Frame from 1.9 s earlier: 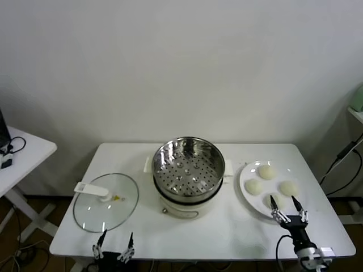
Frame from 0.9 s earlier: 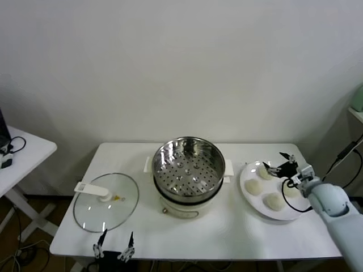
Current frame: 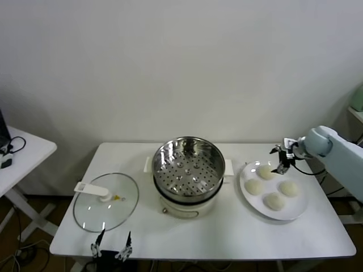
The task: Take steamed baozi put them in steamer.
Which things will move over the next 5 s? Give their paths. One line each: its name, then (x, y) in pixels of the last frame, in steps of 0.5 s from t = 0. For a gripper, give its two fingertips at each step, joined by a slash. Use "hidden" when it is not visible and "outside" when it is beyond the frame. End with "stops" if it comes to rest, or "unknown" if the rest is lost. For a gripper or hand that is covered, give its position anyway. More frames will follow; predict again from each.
white baozi: (267, 172) (267, 172) (267, 172) (266, 172) (265, 171) (265, 171) (267, 167) (259, 145) (223, 135) (206, 144) (190, 152)
robot's left gripper: (102, 230)/(127, 232) (99, 232)/(123, 234) (98, 233)/(123, 235) (98, 234)/(122, 236) (98, 233)/(122, 235) (98, 233)/(122, 235) (96, 234)/(121, 235) (96, 234)/(121, 235) (97, 233)/(122, 235) (95, 232)/(120, 233) (94, 233)/(119, 234)
robot's right gripper: (272, 158)/(274, 176) (274, 159)/(278, 176) (271, 165)/(276, 182) (267, 164)/(272, 181) (267, 165)/(272, 181) (267, 166)/(271, 179) (269, 160)/(273, 173) (252, 136)/(260, 149) (212, 132)/(226, 143) (190, 144)/(206, 149) (184, 149)/(199, 154)

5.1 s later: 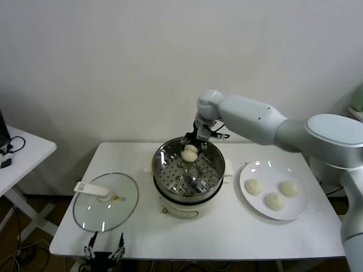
white baozi: (254, 186) (254, 186) (254, 186) (254, 186) (254, 186) (254, 186) (254, 186) (254, 185) (254, 179) (255, 170) (228, 152)
robot's right gripper: (183, 150)/(199, 154) (181, 149)/(200, 154) (198, 134)/(217, 145) (245, 143)/(258, 160) (255, 166)/(261, 185) (255, 177)/(260, 196) (256, 179)/(260, 196) (255, 179)/(259, 194) (260, 178)/(263, 193) (260, 166)/(264, 182) (230, 143)/(234, 161)

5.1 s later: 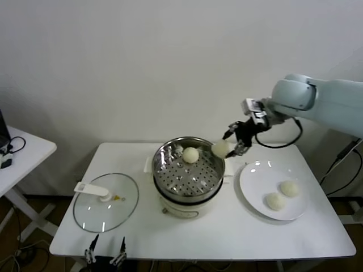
white baozi: (221, 148) (189, 152) (178, 159) (174, 166) (171, 171) stops
white baozi: (275, 201) (275, 201) (275, 201) (275, 201) (275, 201) (275, 201) (275, 201) (275, 201) (275, 201) (273, 201) (253, 183)
robot's right gripper: (222, 141)/(226, 159) (188, 145)/(191, 161) (175, 155)/(178, 171) (173, 160)/(177, 176) (180, 153)/(185, 173) (227, 149)/(235, 169) (264, 168)/(272, 189) (274, 184)/(282, 204) (274, 192)/(281, 212) (273, 195)/(279, 210) (269, 179)/(276, 194)

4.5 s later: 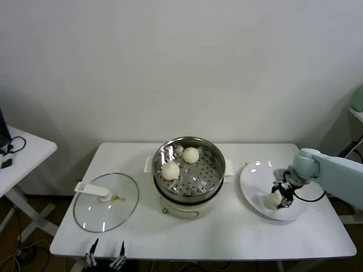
white baozi: (273, 201) (253, 183) (234, 165) (212, 164) (195, 182) (190, 186) stops
robot's right gripper: (273, 195)/(279, 210) (269, 179)/(276, 194) (241, 145)/(254, 159) (204, 160)/(222, 170) (187, 180)/(204, 185) (181, 183)/(199, 187) (183, 173)/(205, 179) (231, 158)/(249, 173) (272, 164)/(285, 183) (289, 176)/(299, 194) (290, 180)/(299, 198)

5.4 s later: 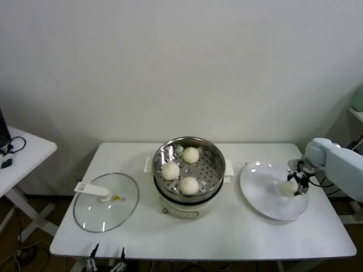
white baozi: (289, 188) (291, 181) (264, 174) (238, 167) (211, 160) (206, 166) (205, 169) stops
robot's left gripper: (96, 245)/(120, 248) (96, 244)/(121, 247) (98, 243)/(122, 246) (99, 242)/(124, 246) (98, 242)/(123, 246) (98, 243)/(122, 246) (97, 242)/(122, 245) (98, 241)/(123, 244) (98, 239)/(123, 242) stops
robot's right gripper: (290, 182)/(297, 198) (292, 178)/(298, 191) (275, 148)/(281, 162) (233, 138)/(240, 153) (212, 152)/(219, 167) (207, 161)/(213, 175) (205, 156)/(213, 175) (207, 138)/(212, 159) (212, 127)/(206, 148) (228, 139)/(212, 155) (250, 186)/(231, 196)

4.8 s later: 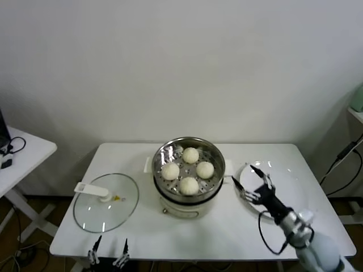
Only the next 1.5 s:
robot's right gripper: (244, 164)/(225, 176) (259, 204)/(238, 212) (265, 219)/(244, 223) (265, 225)/(243, 228)

